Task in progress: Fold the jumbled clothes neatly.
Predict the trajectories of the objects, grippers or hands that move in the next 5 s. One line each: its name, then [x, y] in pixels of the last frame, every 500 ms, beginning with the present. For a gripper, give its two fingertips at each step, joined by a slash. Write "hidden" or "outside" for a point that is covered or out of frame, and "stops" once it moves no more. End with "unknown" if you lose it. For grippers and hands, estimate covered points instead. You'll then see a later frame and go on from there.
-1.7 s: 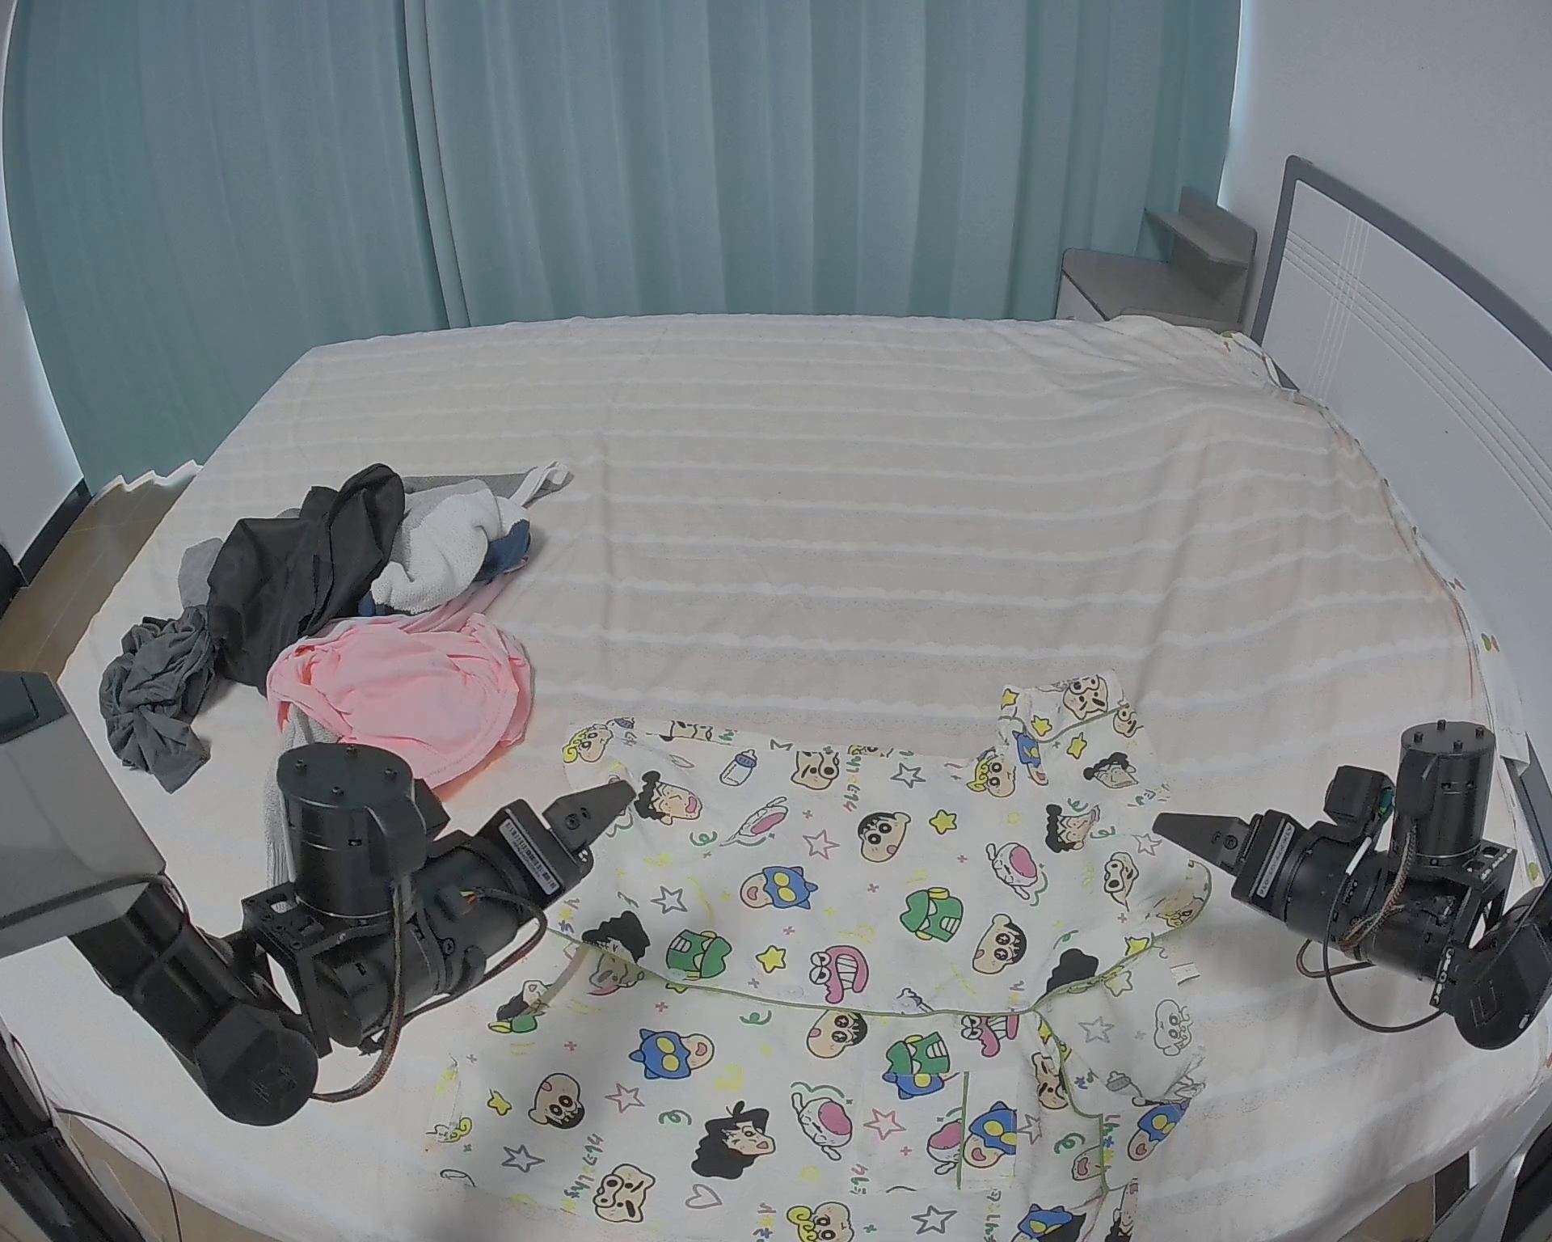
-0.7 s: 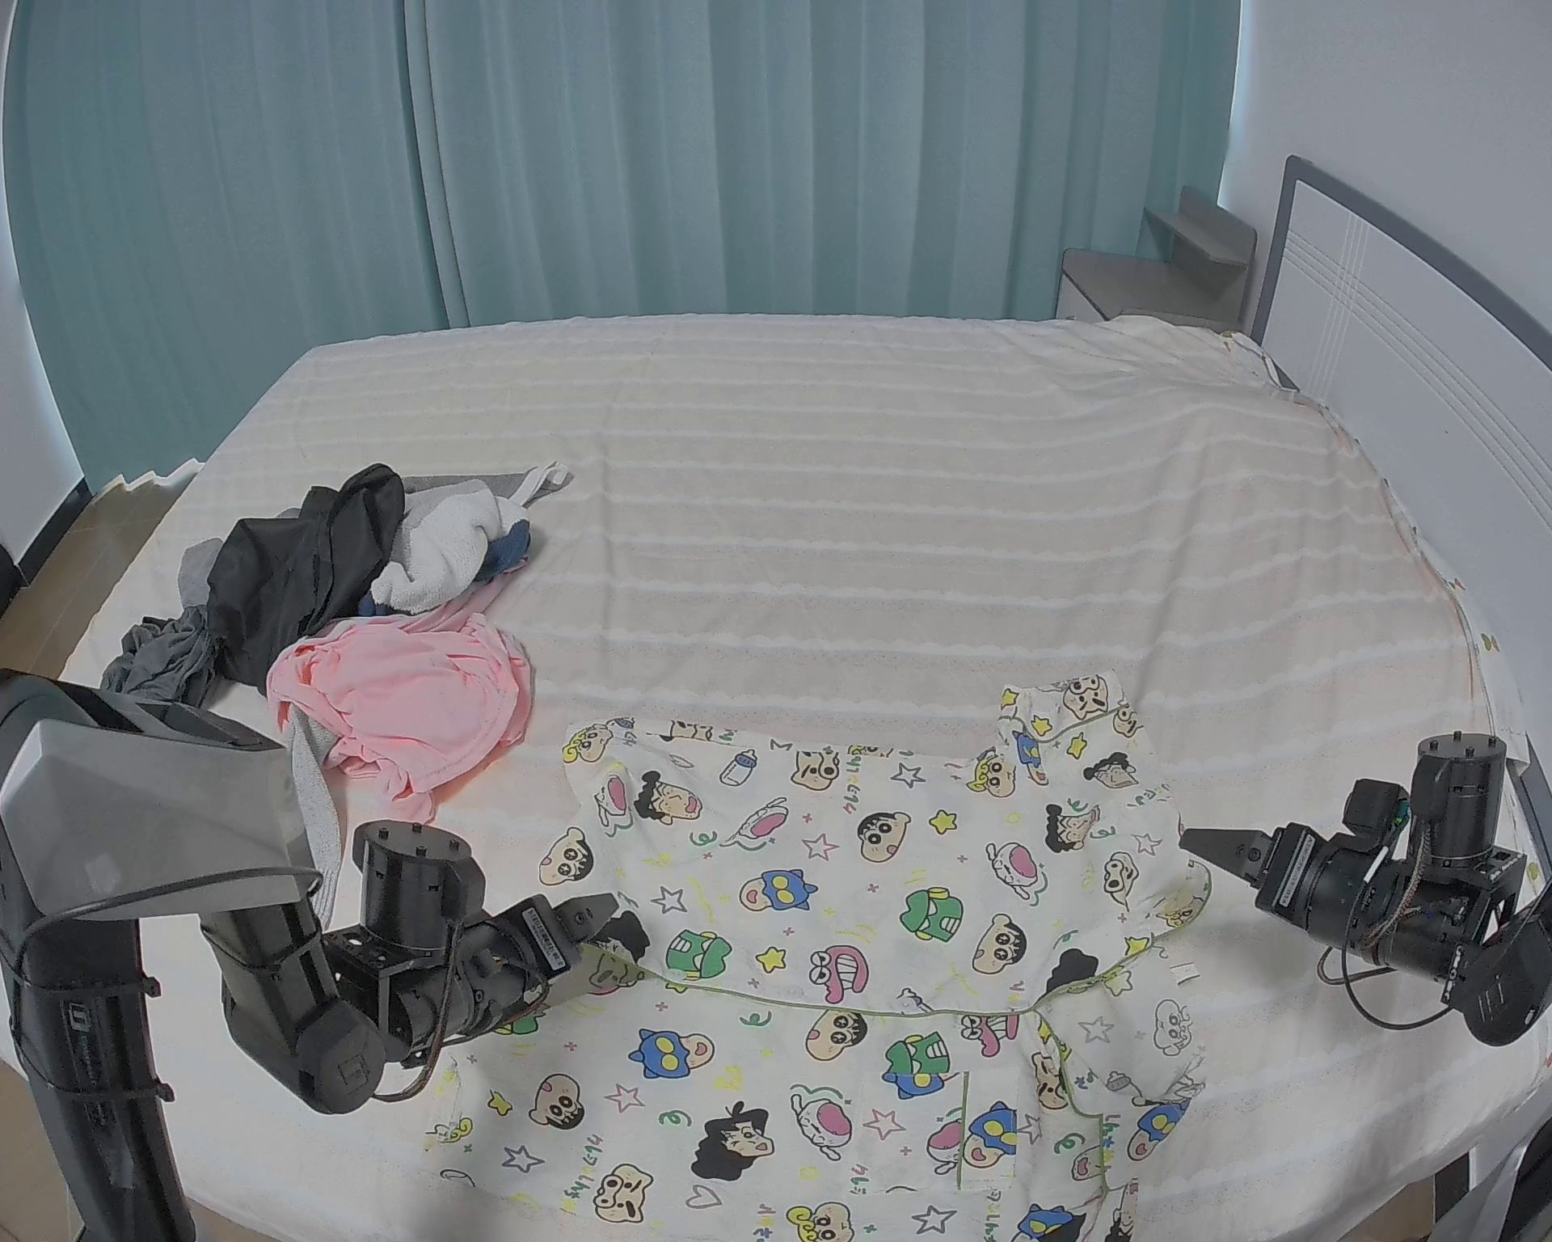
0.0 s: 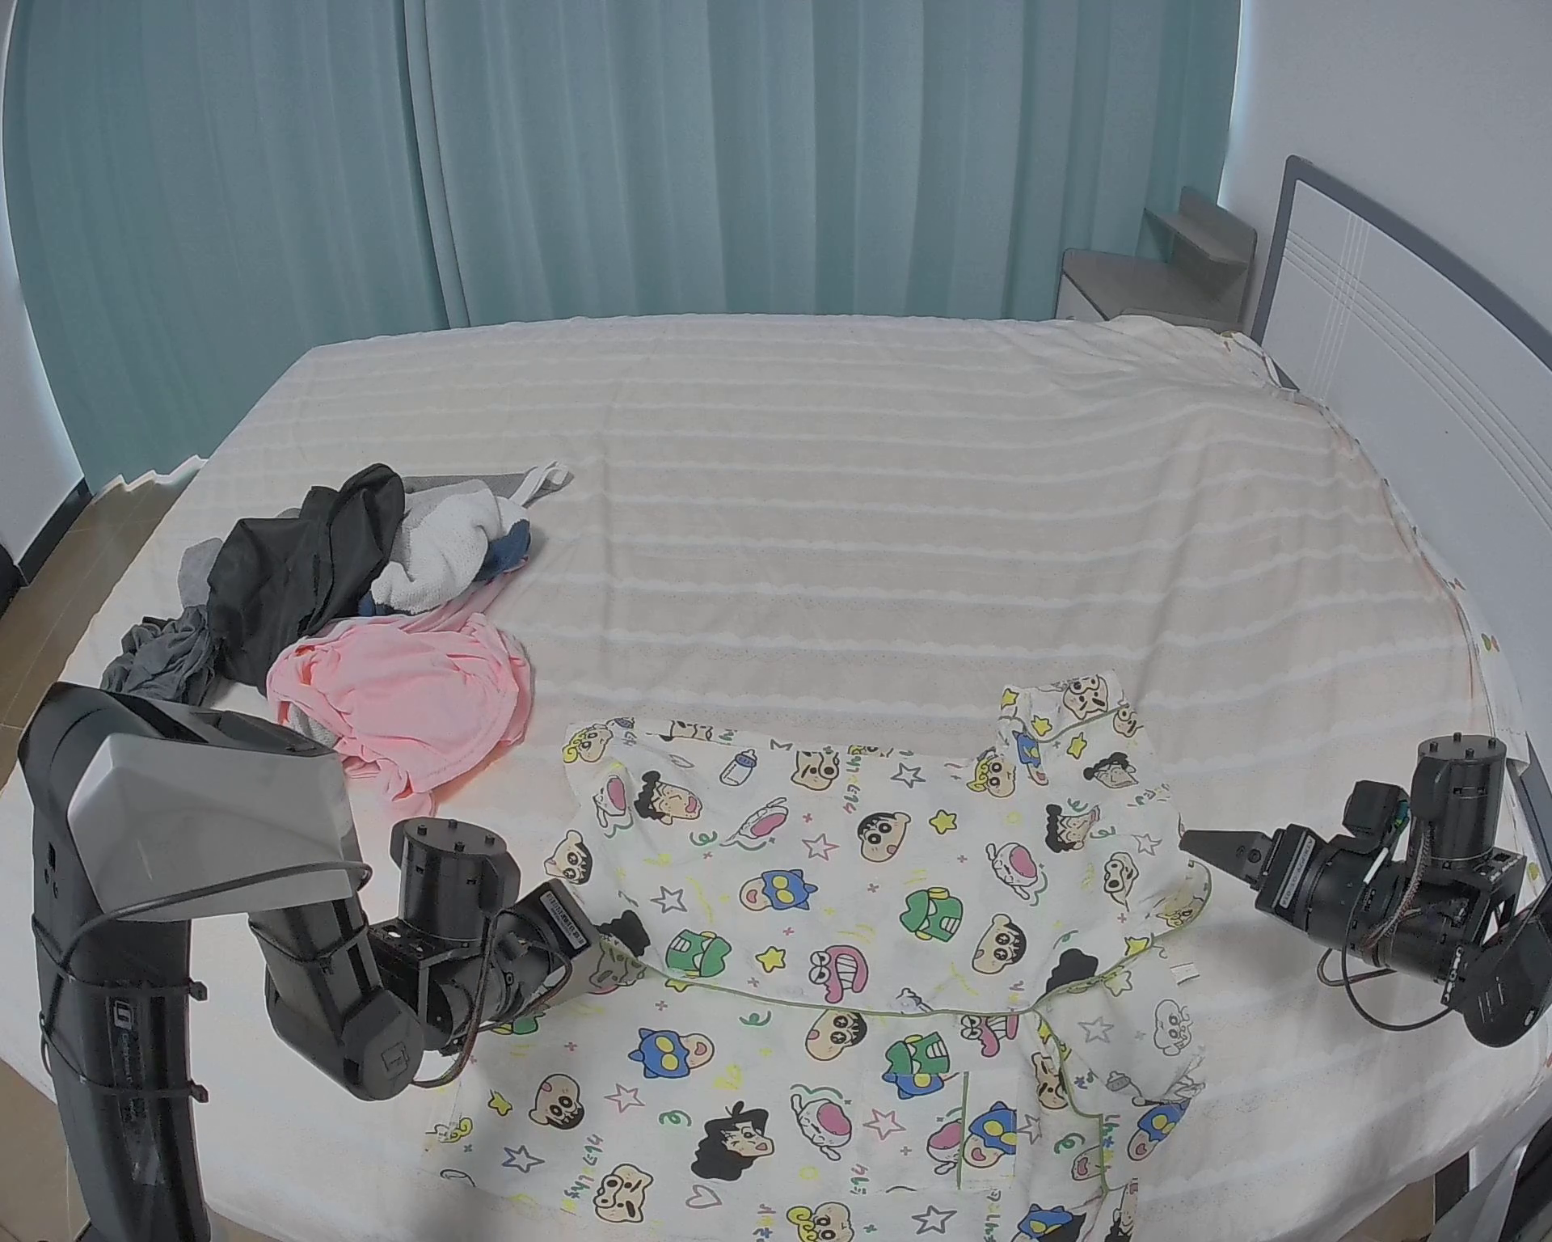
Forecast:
robot's left gripper: [571, 912]/[575, 909] [545, 891]/[549, 889] [521, 952]/[526, 951] [517, 959]/[537, 954] [465, 914]/[566, 880] [405, 868]/[488, 804] [399, 879]/[482, 816] [397, 883]/[480, 820] [395, 892]/[479, 830] stops
robot's right gripper: [1187, 825]/[1255, 867] [1188, 830]/[1256, 872] [1199, 827]/[1267, 869] [1187, 799]/[1255, 842] [1166, 824]/[1232, 865] [1146, 821]/[1210, 870] [1135, 890]/[1154, 902] [1075, 912]/[1079, 913] [1003, 929]/[1008, 929] [951, 934]/[1027, 929] [1000, 932]/[1100, 924]

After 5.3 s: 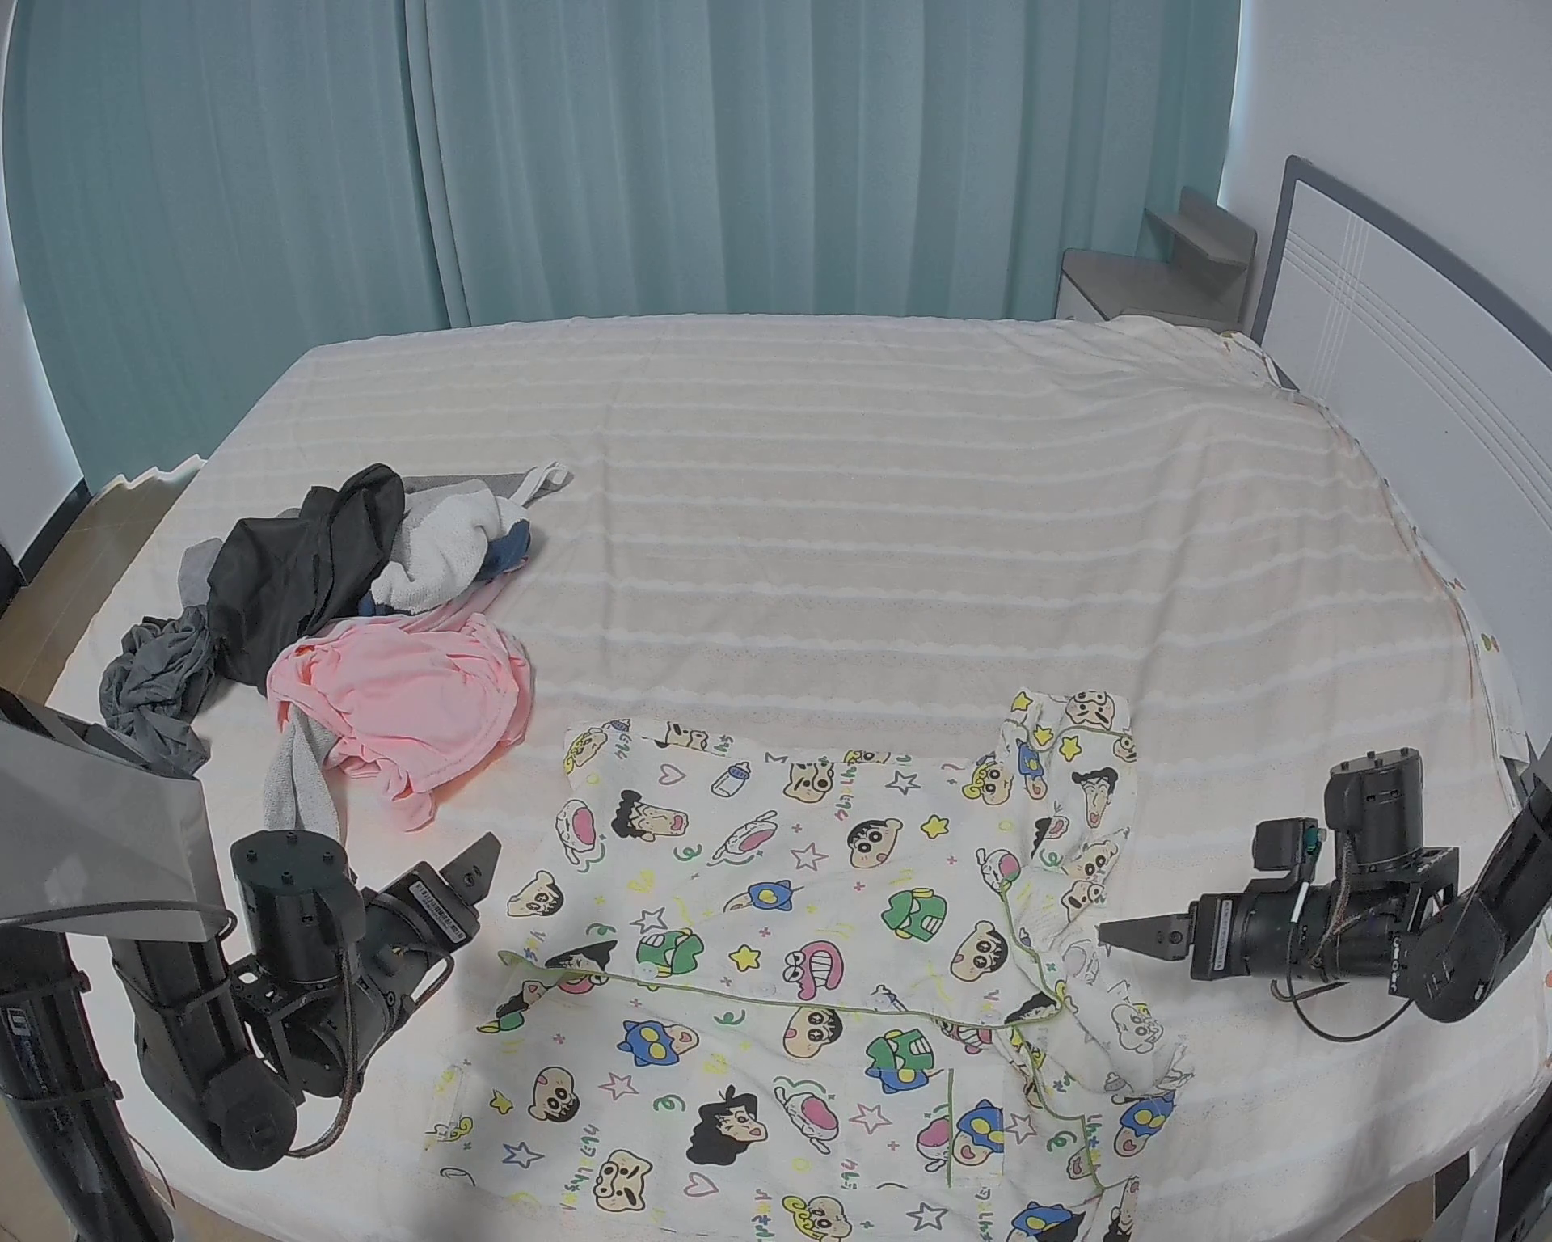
white cartoon-print pajama shirt: [827, 1002] [827, 1002] [827, 1002] [827, 1002] [829, 1002] [834, 999] [845, 998] [855, 996] [863, 995] [863, 995] [865, 981]
robot's left gripper: [400, 901]/[484, 840] [440, 909]/[524, 850] [456, 915]/[539, 854] [457, 912]/[540, 850] [456, 910]/[539, 849] [455, 910]/[538, 849] [454, 910]/[537, 849] [454, 910]/[537, 848] [454, 910]/[537, 849] [456, 912]/[540, 851] [469, 921]/[552, 860]
robot's right gripper: [1098, 917]/[1179, 912] [1095, 929]/[1168, 921] [1096, 926]/[1167, 917] [1085, 938]/[1135, 930] [1123, 928]/[1127, 927] [1166, 896]/[1170, 895] [1216, 866]/[1220, 866] [1241, 860]/[1245, 860] [1257, 857]/[1261, 857] [1234, 859]/[1306, 864] [1237, 881]/[1309, 888]

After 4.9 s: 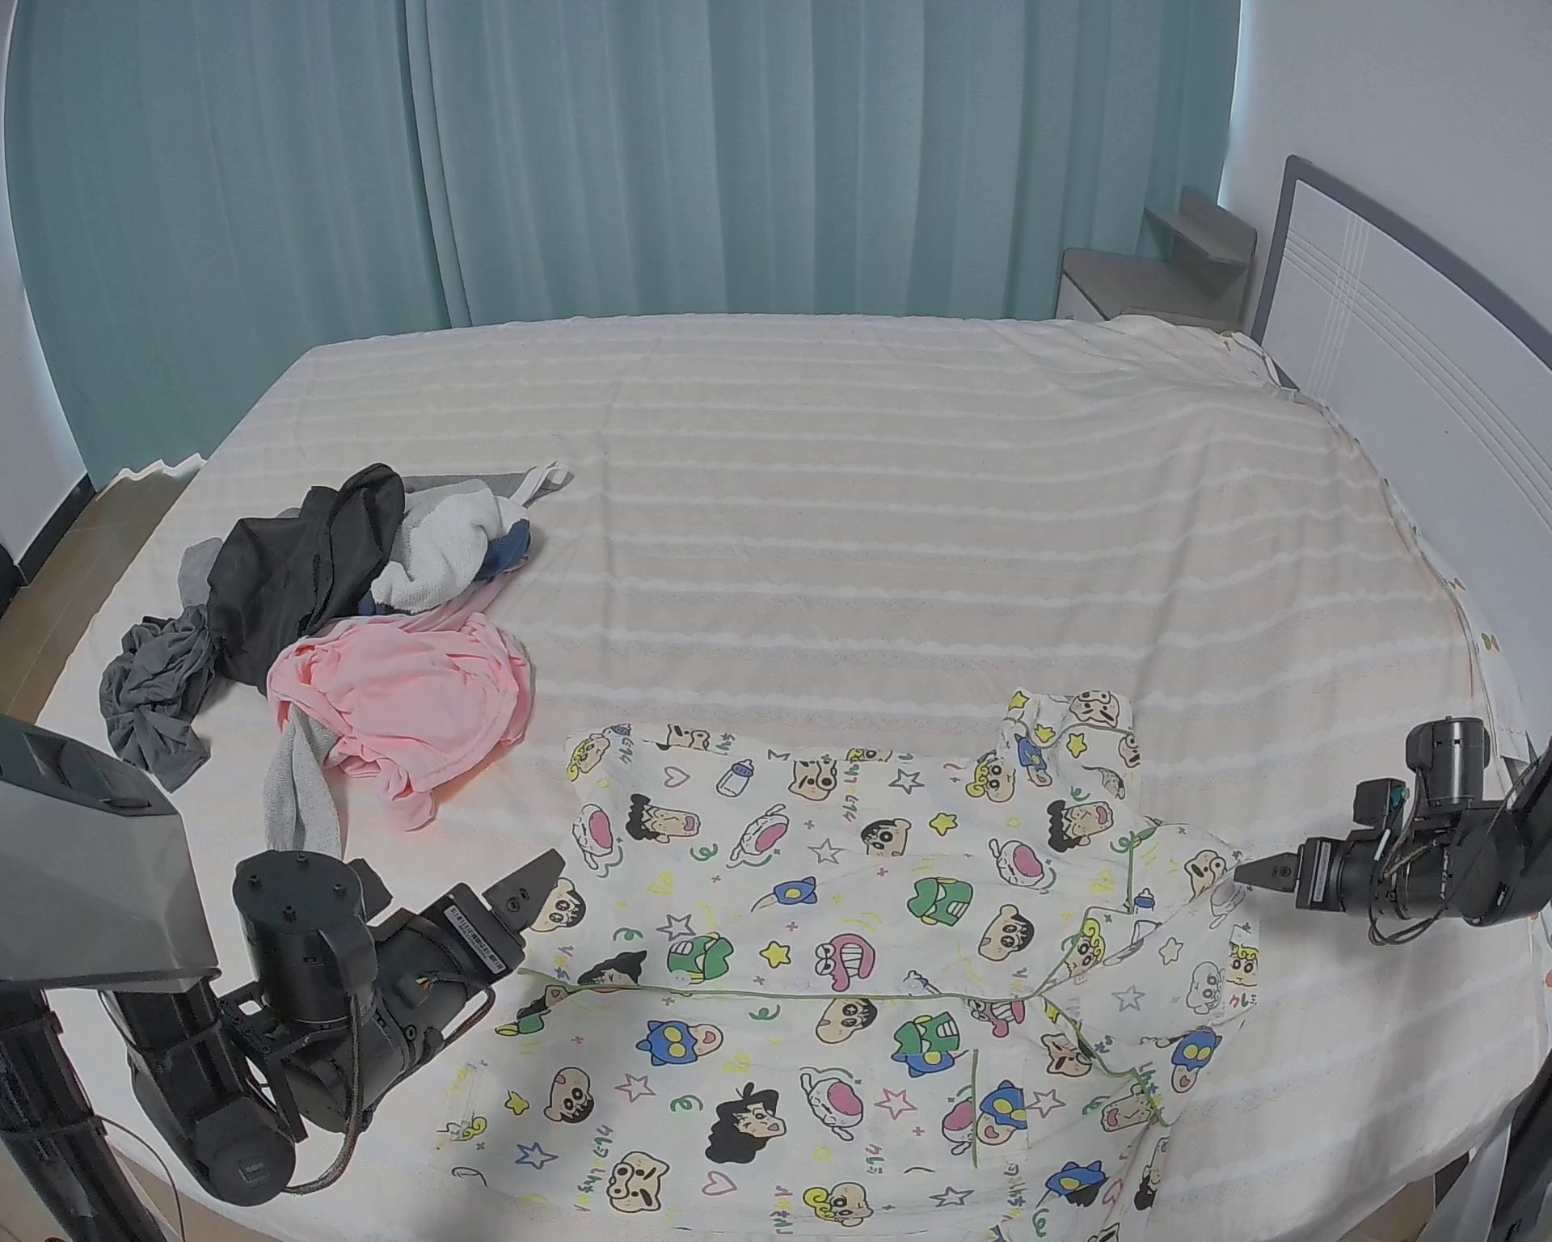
white cartoon-print pajama shirt: [863, 995] [869, 926] [873, 880] stops
robot's left gripper: [464, 918]/[548, 857] [482, 939]/[567, 879] [503, 989]/[592, 936] [507, 1005]/[598, 954] [505, 1002]/[596, 951] [504, 1001]/[595, 950] [501, 997]/[591, 944] [499, 995]/[589, 942] [535, 1013]/[615, 954] [515, 1075]/[607, 1026] [512, 1082]/[606, 1036]
robot's right gripper: [1239, 861]/[1311, 869] [1223, 961]/[1295, 962] [1186, 964]/[1260, 959] [1045, 956]/[1123, 961] [962, 937]/[1052, 953] [963, 883]/[1058, 902] [989, 837]/[1084, 847] [996, 815]/[1090, 826] [1001, 866]/[1087, 880] [1052, 911]/[1139, 923] [1096, 929]/[1181, 942]

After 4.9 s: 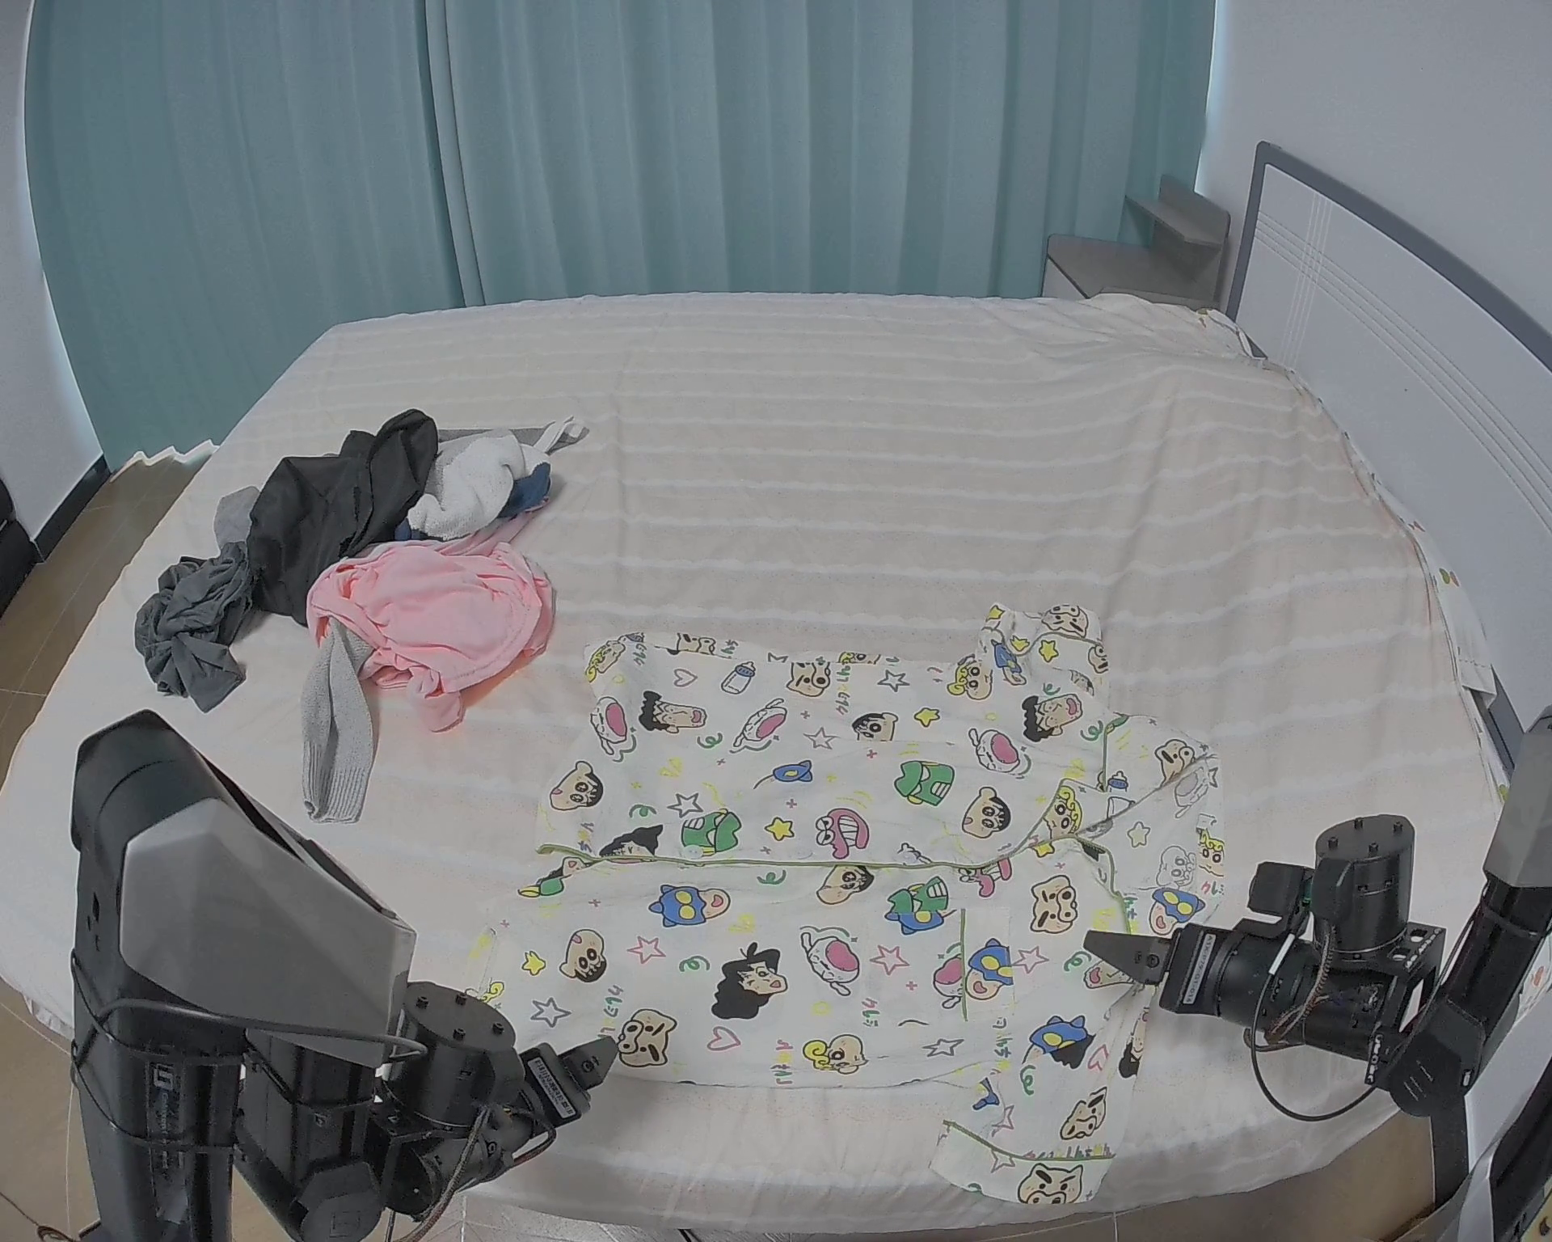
white cartoon-print pajama shirt: [873, 876] [873, 876] [873, 876] [871, 874] [873, 864] [883, 849] [890, 839] [890, 837] [888, 837] [888, 840] [876, 859]
robot's left gripper: [510, 1088]/[606, 1044] [508, 1051]/[598, 1001] [549, 1015]/[554, 1012] [520, 1011]/[524, 1009] [520, 957]/[524, 954] [510, 889]/[513, 886] [505, 807]/[509, 804] [504, 799]/[507, 796] [504, 804]/[507, 800] [502, 815]/[506, 812] [506, 934]/[510, 932]
robot's right gripper: [1091, 922]/[1176, 935] [1114, 942]/[1197, 956] [1138, 973]/[1219, 990] [1080, 1031]/[1167, 1032] [1034, 1062]/[1121, 1043] [1002, 1046]/[1091, 1020] [1059, 996]/[1146, 980] [1015, 1060]/[1103, 1034] [963, 1073]/[1053, 1044] [1025, 1079]/[1030, 1078] [1055, 1077]/[1060, 1076]

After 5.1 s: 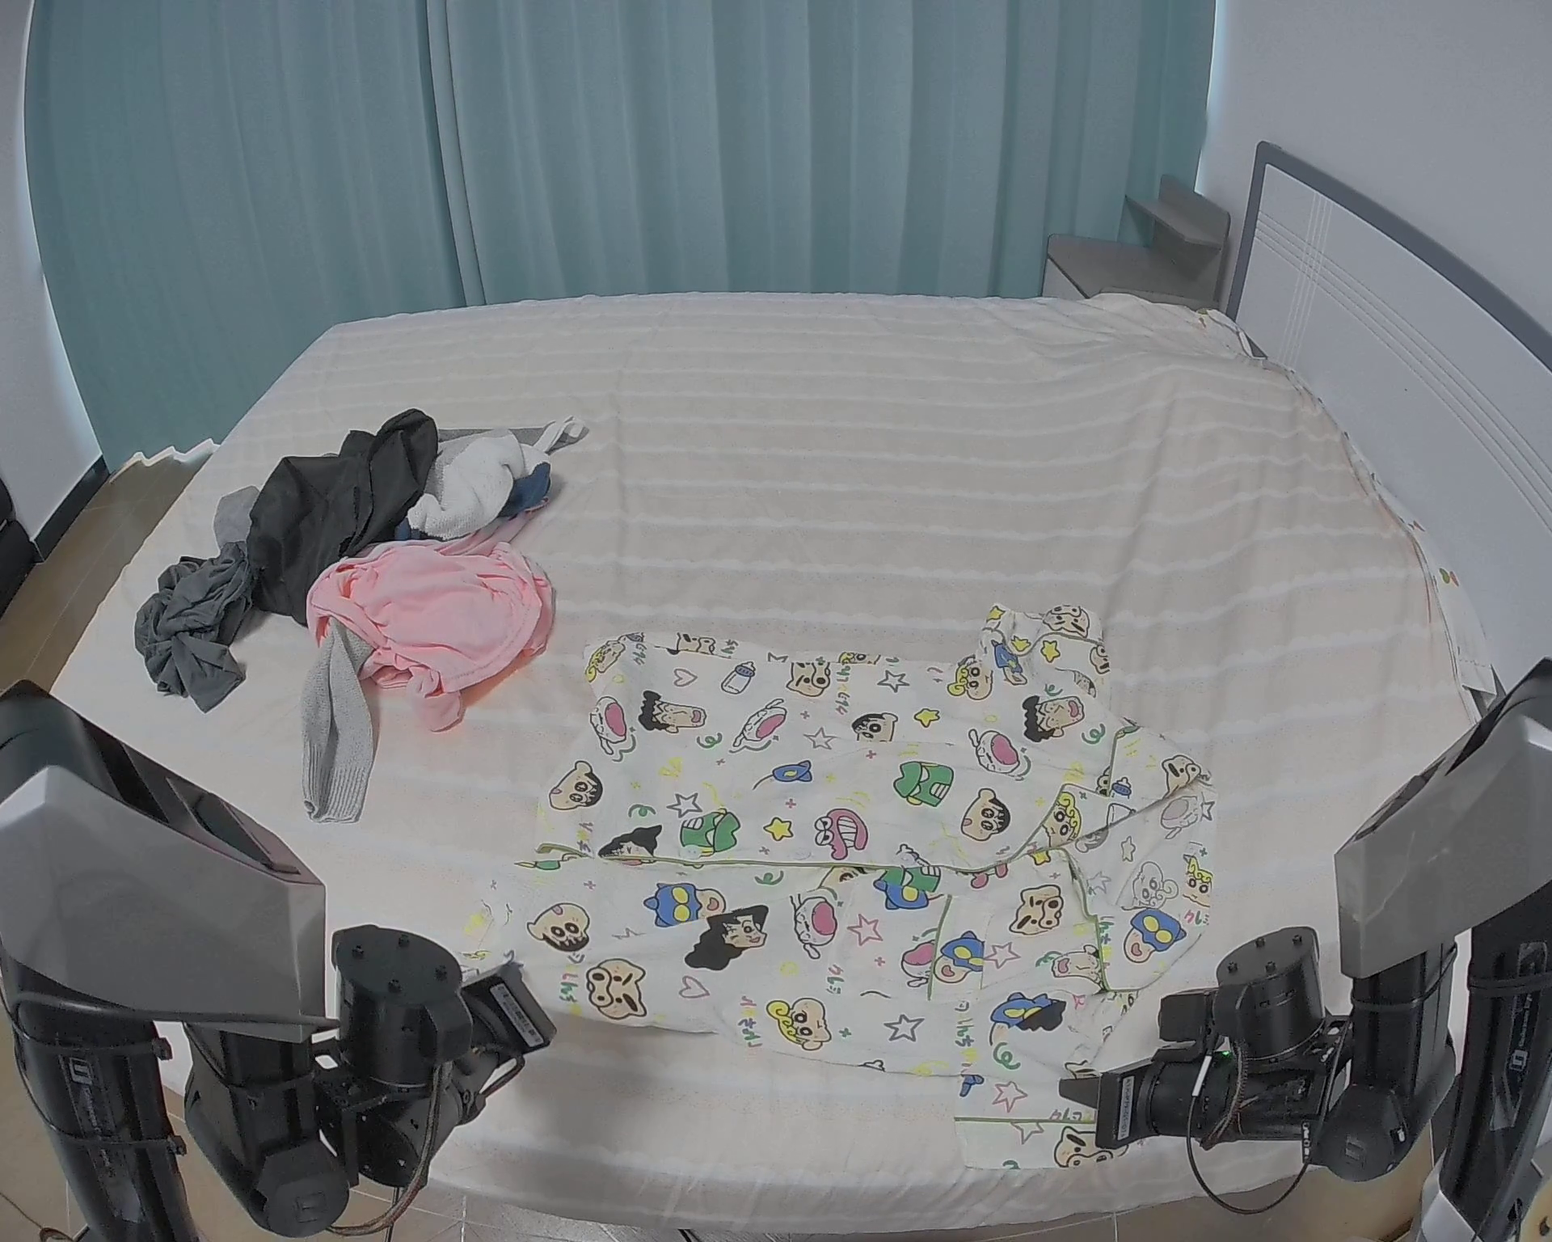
white cartoon-print pajama shirt: [873, 864] [861, 885] stops
robot's left gripper: [504, 968]/[509, 966] [520, 1053]/[525, 1052] [544, 1102]/[549, 1102] [539, 1100]/[544, 1099] [493, 1076]/[533, 1064] [454, 1048]/[567, 1046] [466, 1077]/[575, 1091] [432, 1042]/[540, 1060] [453, 1033]/[559, 1049] [505, 1048]/[511, 1048] [497, 1065]/[502, 1066]
robot's right gripper: [1062, 1075]/[1067, 1074] [1095, 1109]/[1100, 1108] [1112, 1132]/[1116, 1130] [1117, 1144]/[1122, 1142] [1117, 1141]/[1122, 1139] [1115, 1134]/[1120, 1132] [1113, 1129]/[1118, 1127] [1110, 1122]/[1115, 1121] [1109, 1118]/[1114, 1117] [1108, 1120]/[1113, 1118] [1115, 1131]/[1120, 1130]

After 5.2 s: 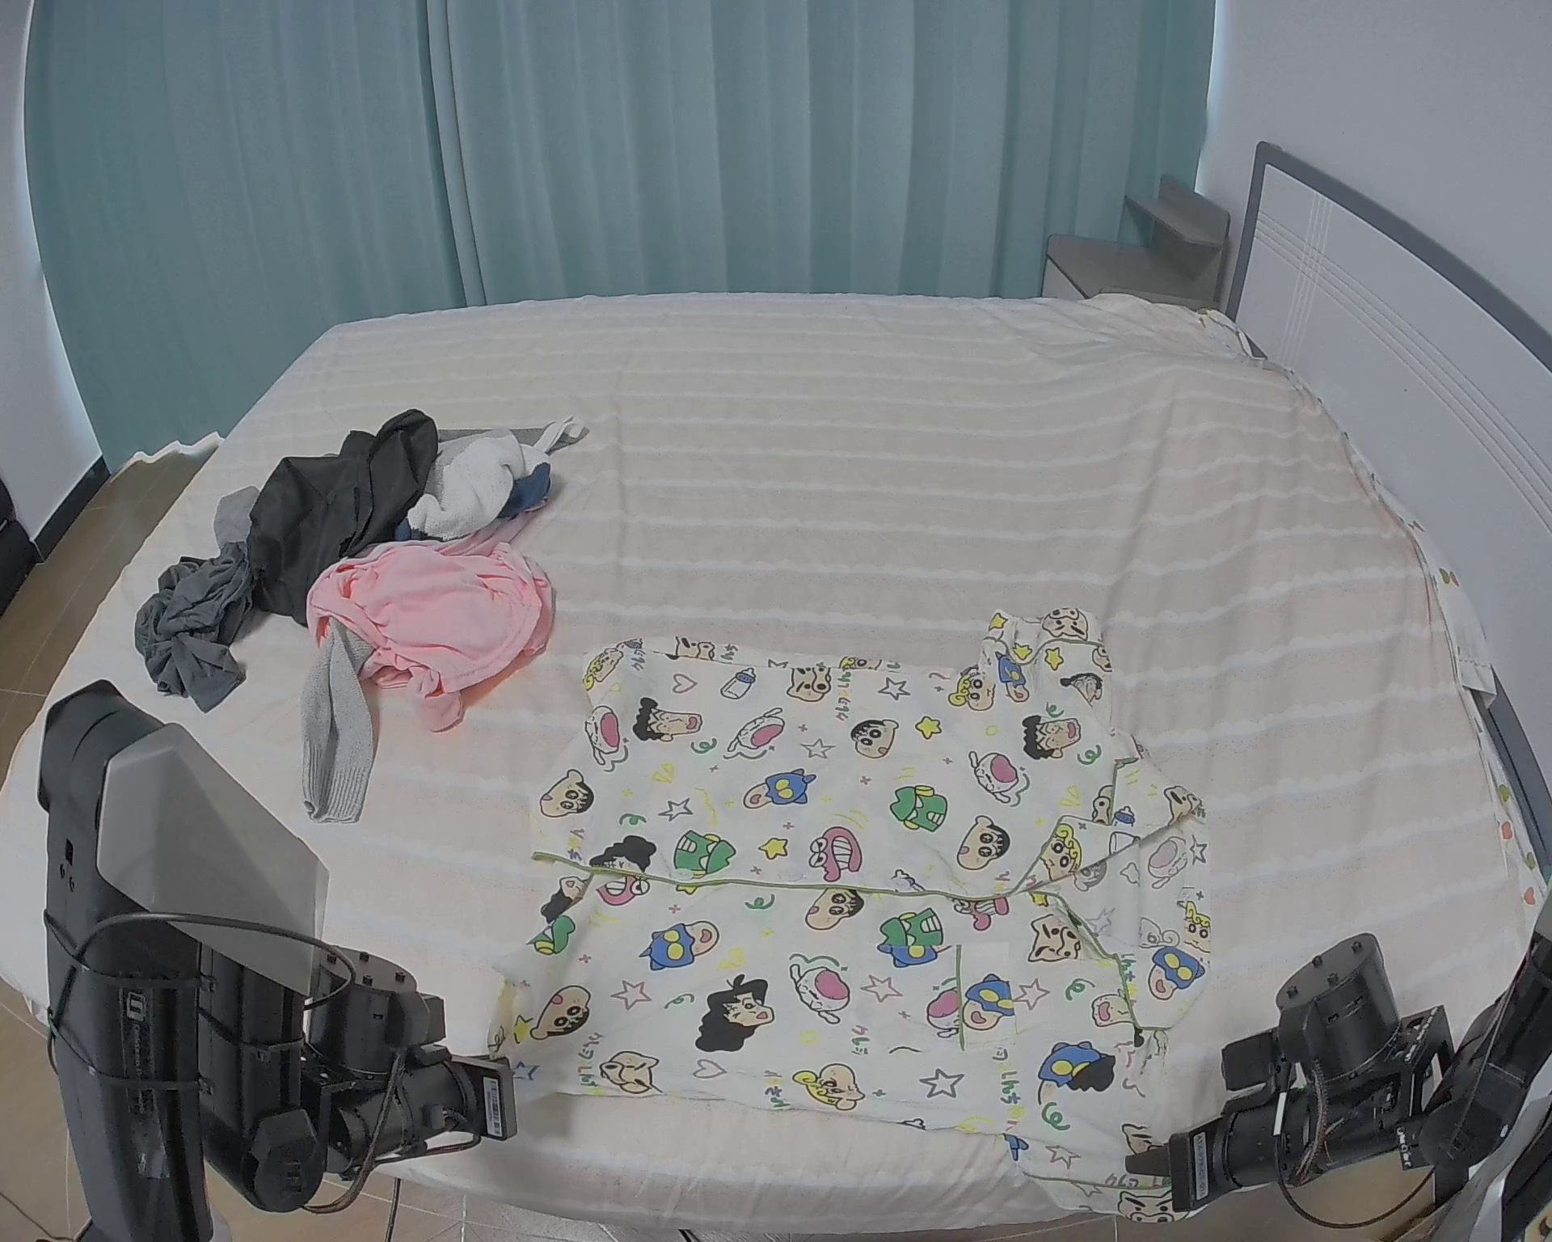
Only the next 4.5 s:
white cartoon-print pajama shirt: [863, 898] [859, 915] [862, 898] [867, 857] [872, 838] stops
robot's left gripper: [496, 1062]/[501, 1063] [482, 1098]/[488, 1099] [496, 1003]/[501, 1003] [522, 915]/[527, 914] [540, 856]/[545, 855] [550, 841]/[555, 840] [506, 836]/[582, 818] [440, 798]/[536, 753] [448, 839]/[516, 767] [468, 930]/[527, 860]
robot's right gripper: [1126, 1151]/[1131, 1149] [1130, 1171]/[1134, 1169] [1129, 1083]/[1133, 1081] [1146, 947]/[1150, 947] [1145, 871]/[1150, 872] [1145, 835]/[1148, 836] [1118, 836]/[1178, 852] [1125, 823]/[1204, 847] [1180, 773]/[1255, 803] [1082, 888]/[1185, 854]

